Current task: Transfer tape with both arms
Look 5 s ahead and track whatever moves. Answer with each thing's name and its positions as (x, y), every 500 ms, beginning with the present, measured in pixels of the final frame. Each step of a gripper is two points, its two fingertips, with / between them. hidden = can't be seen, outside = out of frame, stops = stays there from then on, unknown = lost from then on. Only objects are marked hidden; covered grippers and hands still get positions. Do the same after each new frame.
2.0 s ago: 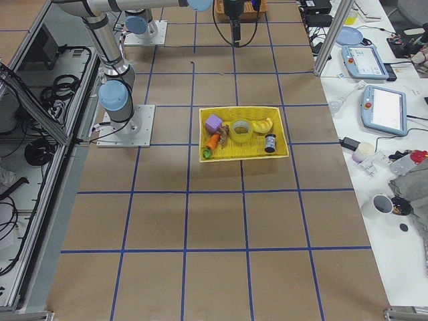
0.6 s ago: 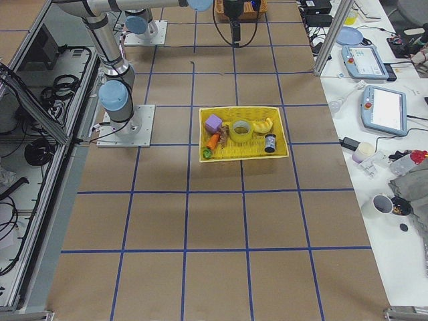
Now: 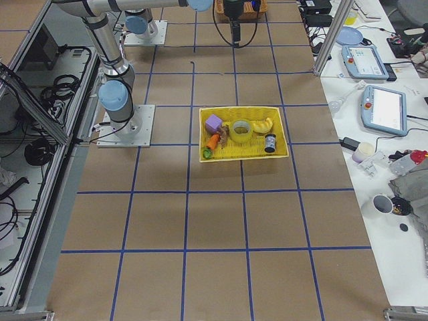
yellow tape roll: (241, 131) (241, 131) (241, 131) (241, 131) (241, 131) (241, 131) (241, 129) (242, 127) (243, 125) (249, 112) (245, 79)
robot's right gripper: (234, 35)/(236, 47) (234, 35)/(236, 47) (234, 35)/(237, 48) (239, 44)/(240, 57) (250, 90)/(251, 106) (249, 121)/(250, 137) (244, 129)/(244, 142) (241, 137)/(241, 140) (247, 134)/(248, 137) (257, 107)/(258, 110) (247, 77)/(248, 79)

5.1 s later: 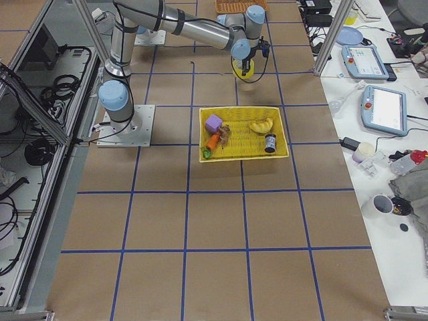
robot's left gripper: outside/(231, 2) outside/(231, 2) outside/(231, 2) outside/(232, 4) (228, 3)/(230, 11) (229, 18)/(230, 26) (231, 38)/(233, 45) (236, 48)/(238, 56) (239, 56)/(240, 63) (237, 59)/(239, 66) (236, 64)/(237, 67)
robot's right gripper: (243, 73)/(243, 76) (237, 73)/(237, 76) (238, 69)/(239, 75) (239, 48)/(240, 59) (232, 39)/(234, 50) (230, 37)/(232, 49) (229, 33)/(230, 46) stops

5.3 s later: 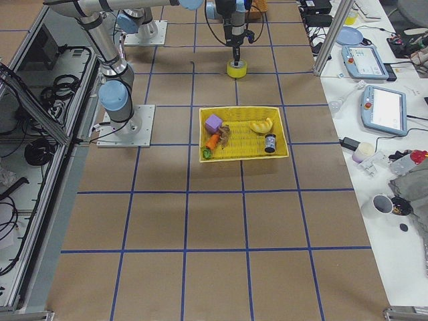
yellow tape roll: (237, 68) (239, 51) (240, 39) hidden hidden hidden (237, 6) stops
robot's left gripper: (235, 63)/(236, 65) (237, 49)/(237, 51) (240, 28)/(240, 30) (239, 8)/(239, 9) outside outside/(233, 1) (236, 1)/(236, 5) outside/(242, 0) outside/(244, 1) outside outside/(234, 0)

